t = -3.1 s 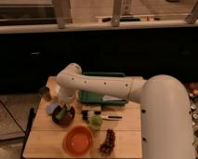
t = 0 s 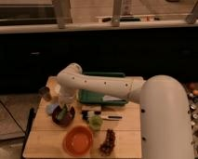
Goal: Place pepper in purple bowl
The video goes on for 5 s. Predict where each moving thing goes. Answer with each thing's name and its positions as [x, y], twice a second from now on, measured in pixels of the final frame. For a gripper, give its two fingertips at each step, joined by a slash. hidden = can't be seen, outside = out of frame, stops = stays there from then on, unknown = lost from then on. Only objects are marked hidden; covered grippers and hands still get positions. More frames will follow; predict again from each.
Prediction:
green pepper: [62, 113] [63, 113] [63, 114] [66, 115] stops
robot's right gripper: [67, 111]/[61, 109] [71, 113]/[59, 109] [74, 113]/[53, 107] [74, 113]/[52, 107] [73, 112]/[51, 106] stops

